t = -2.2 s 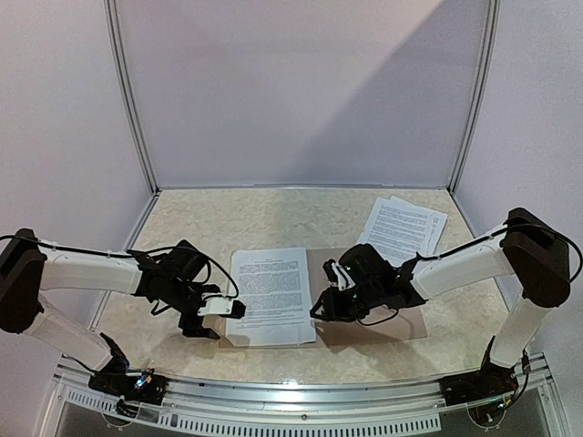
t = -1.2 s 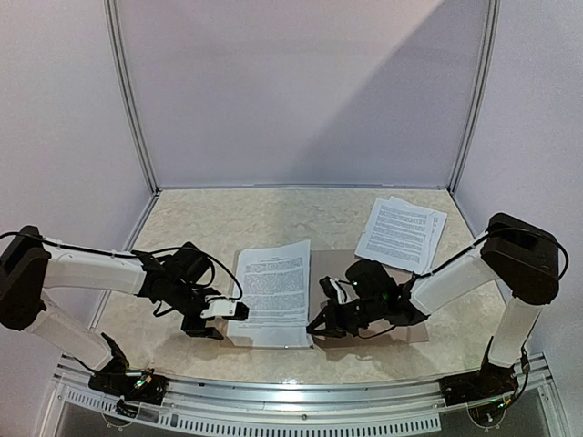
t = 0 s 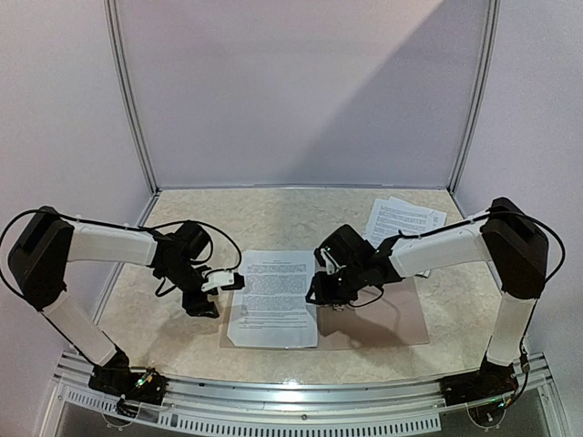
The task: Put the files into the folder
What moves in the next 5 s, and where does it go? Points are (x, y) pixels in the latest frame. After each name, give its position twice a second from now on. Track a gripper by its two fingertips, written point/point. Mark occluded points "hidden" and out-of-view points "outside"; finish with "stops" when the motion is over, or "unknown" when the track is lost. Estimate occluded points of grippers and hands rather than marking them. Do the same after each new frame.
printed sheet with spaced paragraphs: (398, 235) (398, 235) (398, 235) (398, 235) (398, 235) (398, 235) (396, 236) (389, 236) (380, 235) (370, 234) (348, 225)
robot's left gripper: (216, 294)/(217, 316) (226, 295)/(226, 316) (229, 295)/(228, 317) (219, 273)/(219, 299) (219, 267)/(219, 293) (218, 268)/(219, 294) (219, 270)/(220, 295) (219, 272)/(220, 298) (219, 272)/(220, 298) (221, 265)/(223, 290) (240, 204)/(245, 235)
robot's right gripper: (307, 300)/(319, 300) (305, 304)/(308, 305) (301, 306)/(303, 307) (323, 243)/(340, 245) (420, 203)/(433, 214) (428, 221)/(434, 229) (424, 230)/(430, 238) (419, 226)/(422, 233) (409, 231)/(410, 233) (401, 219)/(401, 219) (346, 202)/(346, 202)

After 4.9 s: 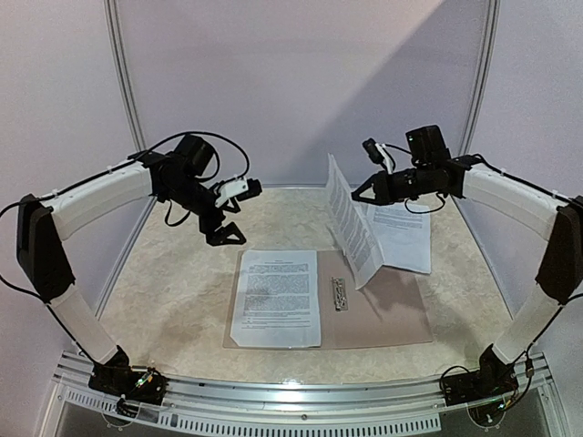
printed sheet with spaced paragraphs: (352, 224) (328, 235) (304, 246) (296, 253) (296, 252) (330, 250) (327, 273) (318, 283) (311, 274) (335, 252) (348, 274)
robot's left gripper: (238, 211)/(244, 242) (254, 182)/(254, 215) (265, 216)/(265, 216) (265, 242)/(264, 242) (264, 230)/(260, 246) (211, 233)/(218, 269) (216, 299)/(215, 335) (229, 304)/(226, 340) (235, 304)/(232, 339) stops
robot's right gripper: (354, 197)/(354, 197) (328, 217)/(328, 217) (328, 215)/(329, 212) (314, 255)/(326, 223) (318, 251)/(318, 251) (344, 245)/(344, 245) (345, 273)/(346, 273) (337, 279)/(337, 279) (328, 278)/(328, 278) (351, 250)/(351, 250) (363, 268)/(363, 268)

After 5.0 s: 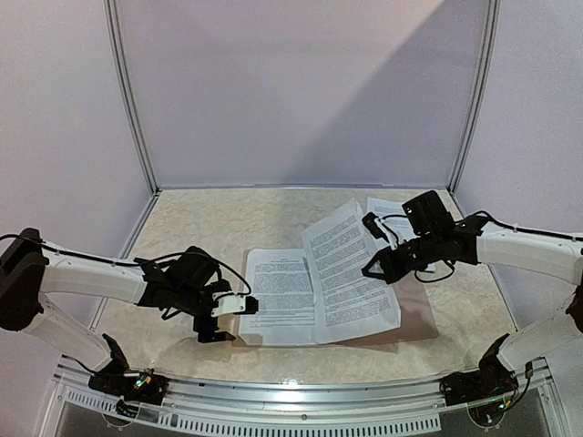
printed sheet with spaced paragraphs: (349, 276) (337, 272) (328, 273) (320, 278) (311, 278) (297, 286) (291, 287) stops
robot's left gripper: (234, 302)/(233, 339) (234, 302)/(233, 339) (234, 302)/(233, 339) (234, 302)/(233, 339) (235, 303)/(233, 339) (235, 304)/(233, 339) (235, 304)/(233, 339) (235, 304)/(233, 339) (235, 305)/(233, 339) (235, 304)/(233, 339) (274, 268)/(268, 302)
robot's right gripper: (363, 272)/(363, 272) (356, 271)/(357, 271) (346, 269)/(346, 269) (338, 281)/(338, 281) (329, 276)/(329, 276) (316, 284)/(316, 284) (301, 288)/(302, 288) (310, 290)/(312, 290) (304, 293)/(304, 293) (305, 295)/(306, 295) (311, 290)/(314, 291)

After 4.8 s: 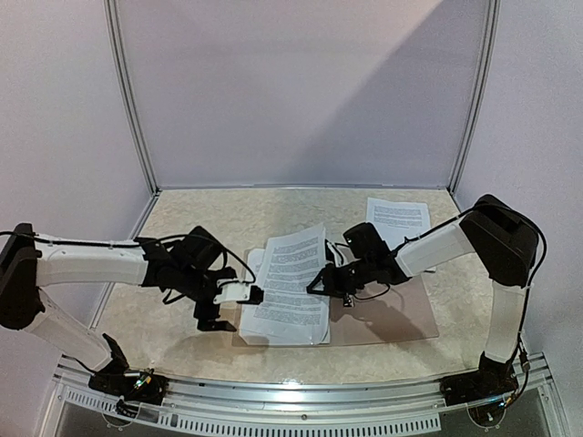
robot's left gripper: (240, 292)/(235, 330) (280, 288)/(272, 313) (280, 295)/(269, 316) (276, 304)/(262, 329) (269, 318)/(267, 322) (268, 316)/(268, 317) (274, 310)/(272, 314) (276, 304)/(271, 313) (278, 304)/(270, 318) (253, 277)/(248, 293) (231, 275)/(231, 291)

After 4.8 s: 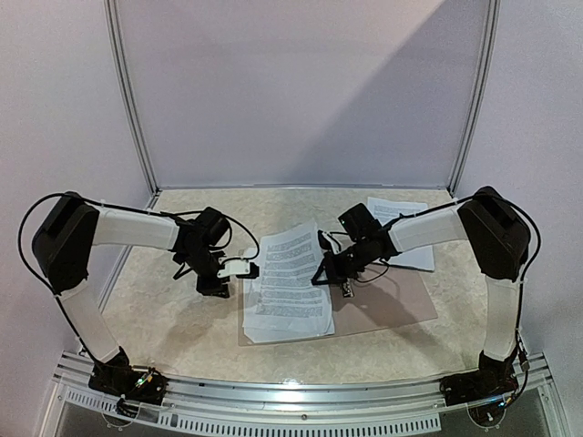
brown open folder: (332, 288) (332, 288) (334, 290) (336, 290) (338, 283) (340, 277) (340, 277) (340, 278) (339, 281) (339, 284) (339, 287)
printed sheet with dense text and heading: (286, 291) (286, 291) (289, 294) (292, 295) (293, 285) (294, 276) (294, 276) (294, 279) (294, 283) (294, 288) (295, 292)
printed sheet with spaced paragraphs: (289, 280) (282, 280) (285, 283) (288, 284) (291, 275) (293, 268) (294, 269) (294, 272) (292, 277) (291, 283) (291, 286)
robot's left gripper: (228, 281)/(227, 296) (235, 269)/(237, 284) (239, 264)/(240, 280) (240, 262)/(242, 278) (239, 261)/(241, 277) (236, 250)/(242, 262) (239, 244)/(248, 250) (246, 245)/(253, 249) stops
robot's right gripper: (314, 283)/(314, 283) (307, 282)/(307, 282) (309, 289)/(309, 289) (311, 291)/(313, 291) (311, 274)/(318, 275) (310, 258)/(322, 260) (318, 247)/(326, 248) (319, 254)/(319, 254) (312, 255)/(312, 255) (310, 260)/(310, 260) (312, 267)/(312, 267)

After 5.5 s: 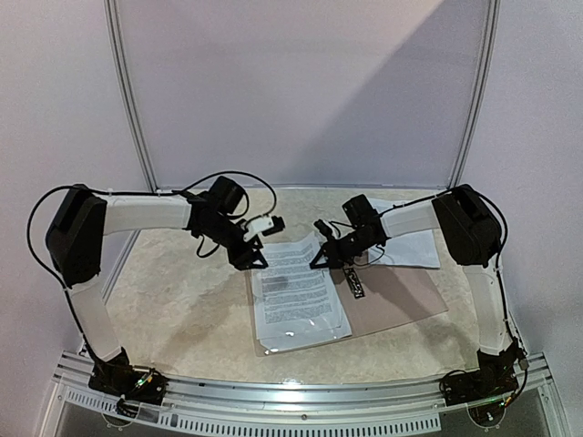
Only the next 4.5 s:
brown open folder: (340, 289) (342, 290) (344, 291) (345, 289) (347, 287) (347, 287) (348, 287) (349, 288) (354, 292) (355, 293)
printed sheet with dense text and heading: (296, 295) (300, 298) (301, 300) (303, 298) (305, 296) (305, 295) (305, 295) (306, 295) (312, 298) (314, 299)
printed sheet with spaced paragraphs: (293, 290) (299, 290) (301, 291) (302, 289) (305, 285) (308, 283) (310, 283) (310, 285) (315, 293) (318, 292)
robot's left gripper: (261, 248)/(266, 267) (270, 290)/(266, 313) (283, 305)/(275, 329) (284, 314)/(278, 332) (285, 318)/(281, 329) (286, 314)/(282, 326) (286, 313)/(282, 325) (284, 301)/(276, 326) (272, 283)/(267, 309) (268, 265)/(266, 286)
robot's right gripper: (311, 267)/(311, 267) (313, 269)/(319, 272) (317, 282)/(323, 285) (316, 285)/(322, 288) (319, 290)/(324, 292) (336, 307)/(339, 308) (340, 315)/(344, 315) (343, 322)/(343, 322) (351, 327)/(351, 327) (355, 326)/(355, 326)

